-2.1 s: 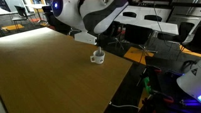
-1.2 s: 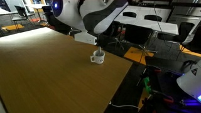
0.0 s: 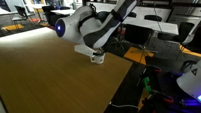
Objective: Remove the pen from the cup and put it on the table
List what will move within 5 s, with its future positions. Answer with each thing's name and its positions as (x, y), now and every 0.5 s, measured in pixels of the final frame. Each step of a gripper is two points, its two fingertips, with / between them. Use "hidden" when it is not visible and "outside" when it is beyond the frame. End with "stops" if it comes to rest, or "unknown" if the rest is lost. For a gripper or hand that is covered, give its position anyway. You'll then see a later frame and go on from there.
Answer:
gripper: (103, 43)/(93, 40) (100, 46)/(90, 44) (97, 45)/(87, 44) (100, 46)/(90, 45) (102, 48)/(92, 48) (103, 49)/(94, 49) (103, 48)/(94, 48) (101, 48)/(96, 48) (100, 48)/(98, 48) (100, 46)/(98, 46) (102, 41)/(100, 41)

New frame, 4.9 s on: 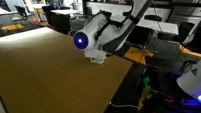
marker pen with red cap: (101, 51) (100, 45) (96, 41) (91, 44) (85, 49) (78, 60) (76, 71) (77, 78) (77, 83) stops
gripper: (102, 42)/(100, 42) (102, 36)/(100, 36) (99, 33)/(96, 32) (92, 34)/(89, 34) (84, 38)/(81, 38) (75, 49)/(72, 50) (71, 61)/(68, 62) (71, 69)/(68, 71) (72, 73)/(69, 75) (73, 72)/(66, 76) (70, 63)/(57, 70)

